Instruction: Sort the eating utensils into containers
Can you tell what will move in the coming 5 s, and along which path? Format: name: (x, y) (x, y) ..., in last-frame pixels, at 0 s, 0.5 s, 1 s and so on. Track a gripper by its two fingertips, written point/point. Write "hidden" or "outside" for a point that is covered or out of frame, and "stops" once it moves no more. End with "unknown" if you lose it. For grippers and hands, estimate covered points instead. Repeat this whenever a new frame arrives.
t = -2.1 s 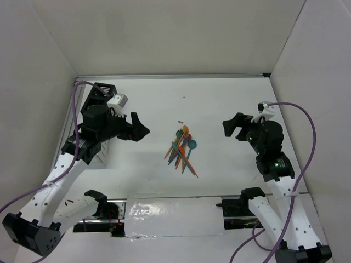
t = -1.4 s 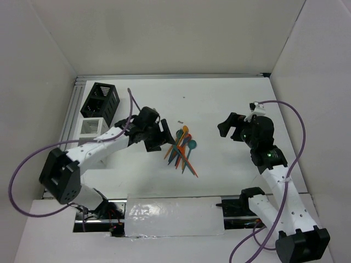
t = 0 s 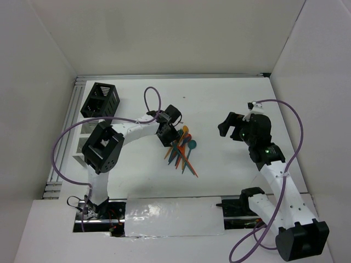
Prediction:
teal plastic knife: (184, 158) (185, 158) (183, 159) (157, 129) (107, 85) (81, 68) (88, 73) (95, 82) (97, 87) stops
red-orange plastic fork: (188, 162) (190, 161) (196, 151) stops
robot's left gripper: (171, 146)/(177, 142) (173, 145)/(175, 143) (172, 145)/(173, 144) (158, 118)/(159, 117) (80, 60)/(82, 59) (73, 54)/(75, 54) (79, 58)/(81, 58) (89, 71)/(92, 71) (81, 72)/(95, 70) (155, 83)/(166, 93) (191, 158)/(202, 164)
robot's right gripper: (219, 125)/(237, 129) (220, 125)/(237, 128) (220, 125)/(238, 128) (220, 125)/(238, 129) (218, 119)/(235, 124) (218, 107)/(235, 112) (220, 105)/(237, 111) (219, 106)/(236, 112) (218, 108)/(235, 114) (217, 120)/(233, 125) (223, 128)/(241, 135)

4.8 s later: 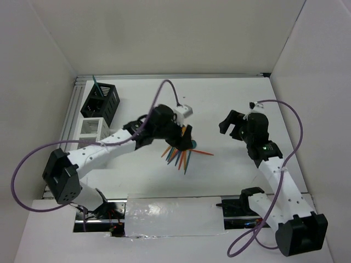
teal plastic spoon: (189, 155) (189, 155) (189, 155) (190, 155) (191, 156) (190, 153) (182, 127) (124, 85) (99, 75) (97, 77) (97, 87)
red-orange plastic fork: (196, 151) (196, 151) (196, 151) (196, 151) (197, 150) (199, 155) (206, 175) stops
robot's left gripper: (183, 139)/(193, 146) (190, 162)/(199, 164) (188, 157)/(196, 159) (189, 154)/(196, 157) (192, 155)/(193, 155) (193, 153)/(193, 153) (183, 129)/(183, 129) (117, 78)/(117, 78) (95, 68)/(96, 68) (96, 74)/(97, 74) (94, 77)/(97, 77)
robot's right gripper: (220, 124)/(237, 129) (227, 131)/(244, 138) (227, 132)/(245, 139) (227, 132)/(245, 139) (229, 131)/(246, 139) (229, 130)/(246, 138) (228, 131)/(245, 139) (218, 132)/(234, 138) (214, 124)/(230, 131) (214, 117)/(229, 124) (207, 116)/(224, 121)

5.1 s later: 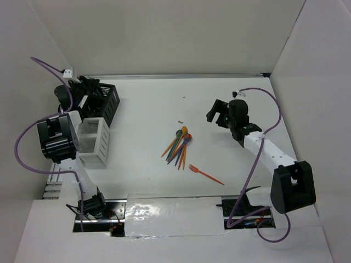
red-orange plastic fork: (206, 175) (206, 175) (206, 175) (206, 175) (206, 175) (205, 172) (203, 168) (160, 100) (107, 83) (89, 88) (85, 98)
robot's left gripper: (94, 79)/(98, 79) (115, 61)/(126, 67) (175, 141)/(182, 146) (183, 167)/(191, 171) (185, 165)/(191, 167) (190, 164)/(193, 165) (192, 163)/(192, 163) (150, 88)/(150, 88) (95, 74)/(95, 74) (73, 80)/(73, 80) (68, 94)/(68, 94)
robot's right gripper: (207, 115)/(224, 120) (209, 118)/(226, 122) (218, 126)/(236, 132) (223, 134)/(239, 140) (224, 135)/(241, 141) (225, 134)/(241, 141) (225, 134)/(242, 141) (222, 127)/(239, 135) (220, 108)/(238, 116) (215, 105)/(232, 112) (210, 105)/(227, 112)

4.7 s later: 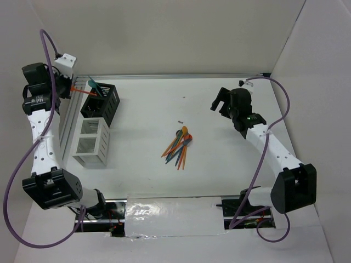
red-orange plastic fork: (83, 91) (86, 103) (87, 107) (88, 110) stops
red-orange plastic spoon: (178, 145) (178, 145) (178, 145) (178, 145) (178, 145) (178, 145) (178, 145) (178, 145) (178, 146) (177, 142) (174, 134)
yellow-orange plastic spoon: (178, 142) (178, 142) (178, 142) (178, 142) (178, 142) (178, 142) (178, 142) (178, 142) (179, 142) (178, 139) (171, 141)
dark blue plastic fork: (179, 151) (179, 151) (179, 151) (179, 151) (179, 151) (179, 151) (179, 151) (179, 151) (179, 151) (177, 150) (169, 159)
robot's left gripper: (68, 84)/(68, 84) (72, 96)/(72, 96) (84, 100)/(84, 100) (76, 85)/(94, 92) (148, 88)/(160, 98) (171, 140)/(178, 146) (171, 146)/(176, 150) (171, 147)/(175, 151) (171, 151)/(174, 154) (172, 152)/(172, 152) (166, 137)/(166, 137)
robot's right gripper: (213, 103)/(230, 111) (210, 104)/(227, 111) (210, 102)/(227, 109) (208, 103)/(225, 109) (214, 114)/(231, 121) (220, 128)/(236, 135) (219, 131)/(236, 139) (219, 130)/(235, 138) (219, 130)/(235, 138) (218, 130)/(235, 138) (207, 128)/(222, 134)

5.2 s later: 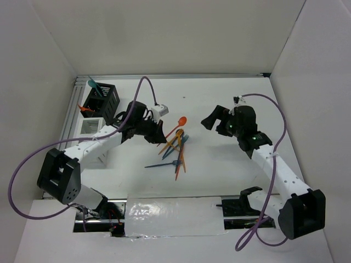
red-orange plastic spoon: (173, 130) (174, 131) (174, 130) (168, 134) (164, 136) (158, 129) (134, 109) (100, 95) (84, 89) (87, 92) (90, 101)
robot's left gripper: (166, 141)/(166, 141) (168, 141)/(168, 141) (168, 140)/(168, 140) (167, 136)/(172, 142) (170, 131)/(173, 135) (170, 130)/(170, 131) (137, 102)/(137, 102) (83, 81)/(84, 81) (86, 85)/(86, 85) (86, 84)/(88, 84) (79, 82)/(90, 82)
robot's right gripper: (202, 122)/(216, 126) (179, 117)/(192, 118) (182, 113)/(183, 113) (173, 113)/(174, 113) (171, 117)/(171, 117) (168, 116)/(181, 113) (187, 90)/(205, 94) (189, 100)/(206, 102) (186, 100)/(203, 103) (185, 101)/(201, 104) (184, 101)/(200, 103)

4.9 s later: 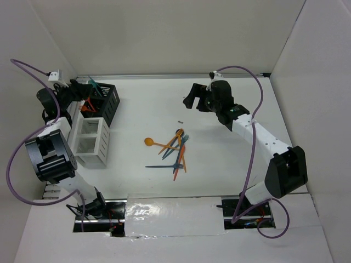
yellow-orange plastic spoon: (161, 145) (161, 145) (161, 145) (161, 145) (161, 145) (161, 145) (161, 145) (137, 118) (93, 107) (73, 113) (80, 117)
robot's left gripper: (82, 84)/(91, 84) (95, 66)/(109, 74) (158, 141)/(167, 149) (150, 146)/(160, 138) (150, 147)/(156, 138) (155, 144)/(159, 138) (156, 145)/(158, 142) (151, 119)/(151, 119) (67, 93)/(67, 93) (69, 104)/(69, 104) (76, 114)/(76, 114)
robot's right gripper: (184, 101)/(200, 104) (186, 104)/(203, 107) (199, 123)/(216, 127) (203, 127)/(220, 132) (203, 128)/(220, 133) (203, 127)/(220, 133) (203, 127)/(221, 132) (204, 126)/(222, 131) (198, 122)/(215, 127) (193, 120)/(210, 123) (192, 121)/(209, 124)

